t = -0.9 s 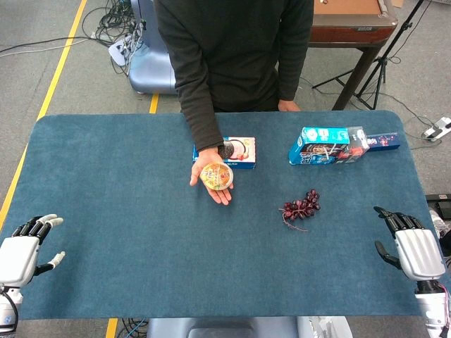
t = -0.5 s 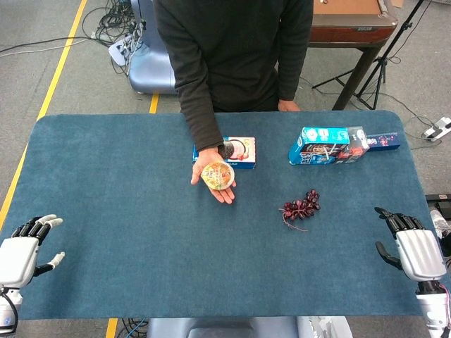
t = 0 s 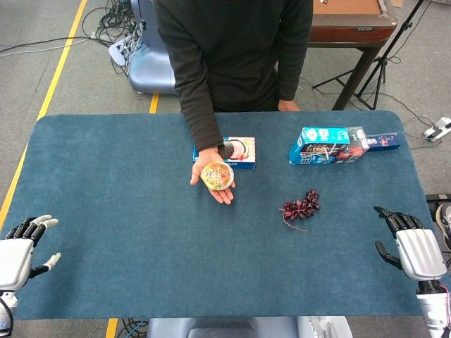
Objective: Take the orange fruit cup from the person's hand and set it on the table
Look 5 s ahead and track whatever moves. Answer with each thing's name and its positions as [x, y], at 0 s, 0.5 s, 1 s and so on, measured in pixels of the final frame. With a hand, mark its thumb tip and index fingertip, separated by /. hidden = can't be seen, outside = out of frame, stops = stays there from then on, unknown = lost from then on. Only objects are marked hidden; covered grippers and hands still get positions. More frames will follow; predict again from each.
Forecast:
orange fruit cup: [217, 176] [217, 176] [217, 176] [217, 176] [219, 176] [217, 176] [217, 176] [217, 176] [217, 175] [222, 175] [253, 185]
left robot hand: [60, 254]/[58, 221] [61, 254]/[59, 221] [61, 254]/[59, 222] [60, 254]/[58, 223] [59, 255]/[57, 223] [56, 256]/[54, 223] [53, 256]/[51, 224] [51, 257]/[49, 225] [52, 257]/[49, 225] [54, 256]/[51, 223] [59, 255]/[58, 222]
right robot hand: [376, 242]/[374, 207] [362, 236]/[357, 202] [326, 224]/[316, 188] [283, 211]/[267, 173] [254, 203]/[235, 164] [232, 196]/[212, 158] [219, 192]/[198, 156] [216, 192]/[196, 158] [215, 189]/[204, 166] [218, 188]/[206, 164] [250, 198]/[237, 173]

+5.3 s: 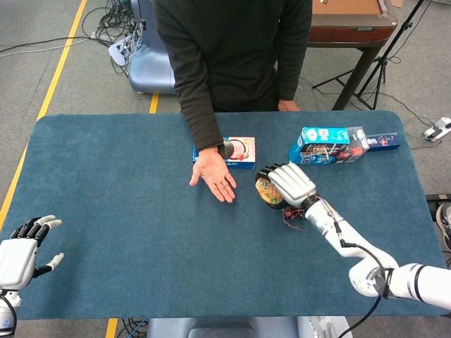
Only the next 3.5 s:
orange fruit cup: [271, 191] [274, 208] [265, 216] [261, 215] [263, 213] stops
right robot hand: [268, 204]/[256, 179] [272, 221]/[258, 197] [264, 227]/[251, 206] [259, 226]/[240, 200] [272, 216]/[250, 183] [311, 209]/[296, 172] [352, 219]/[347, 177] [381, 232]/[384, 189]
human hand on the left: [191, 185]/[222, 201] [191, 186]/[222, 202] [191, 185]/[220, 200] [190, 186]/[219, 199] [184, 179]/[213, 192] [166, 164]/[187, 176] [159, 156]/[171, 165] [162, 154]/[169, 161]

